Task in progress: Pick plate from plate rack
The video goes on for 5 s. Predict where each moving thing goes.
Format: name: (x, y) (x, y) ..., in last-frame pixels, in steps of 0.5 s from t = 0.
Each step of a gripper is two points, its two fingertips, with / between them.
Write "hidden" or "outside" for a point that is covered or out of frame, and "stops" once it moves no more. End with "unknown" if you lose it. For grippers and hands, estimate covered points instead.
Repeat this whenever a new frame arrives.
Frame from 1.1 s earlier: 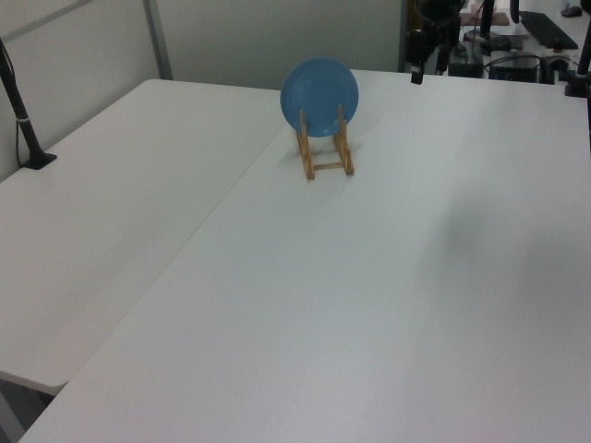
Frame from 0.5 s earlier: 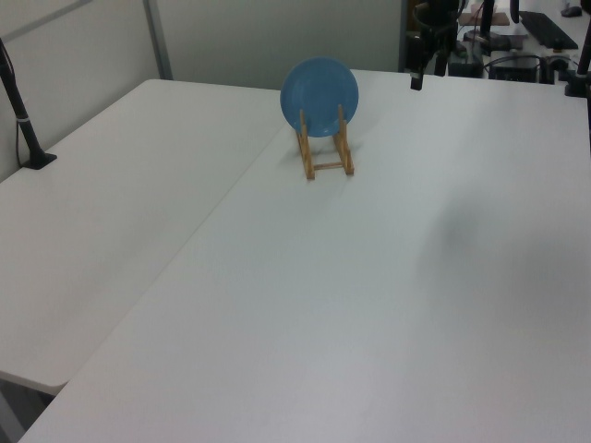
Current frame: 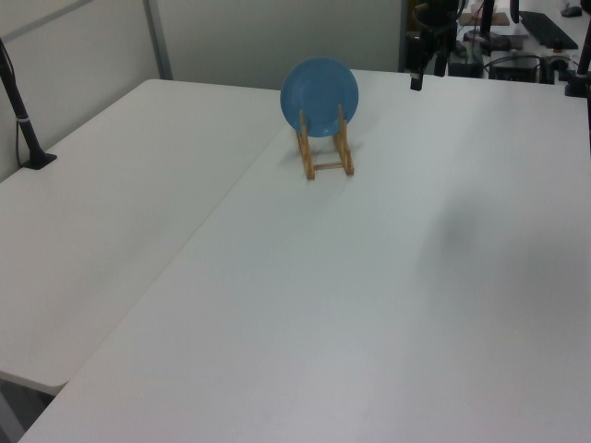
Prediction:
blue plate: (319, 97) (319, 97) (319, 97) (319, 97) (319, 97) (319, 97) (318, 96) (308, 91) (309, 76) (309, 47) (328, 60)
gripper: (438, 77)/(416, 90) (437, 72)/(416, 85) (400, 62)/(380, 74) (351, 52)/(336, 72) (347, 49)/(335, 69) (348, 45)/(336, 62) (336, 56)/(328, 71) (328, 62)/(327, 64) (330, 49)/(329, 52) (334, 18)/(332, 20) (352, 29)/(350, 29)

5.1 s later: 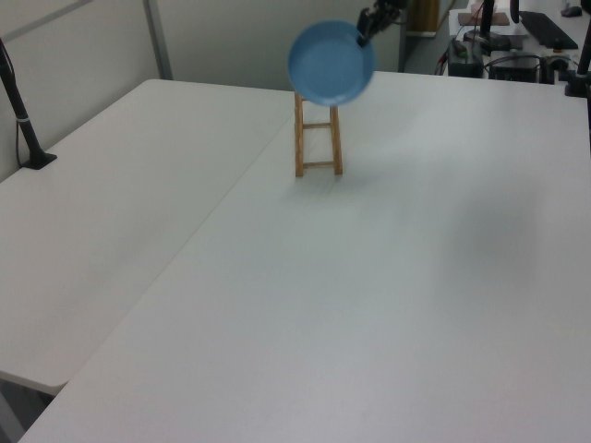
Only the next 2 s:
blue plate: (331, 63) (409, 120) (431, 150) (435, 163) (435, 164)
gripper: (360, 43)/(359, 44) (430, 96)/(429, 97) (444, 132)/(444, 133) (454, 123)/(450, 132) (445, 78)/(434, 92)

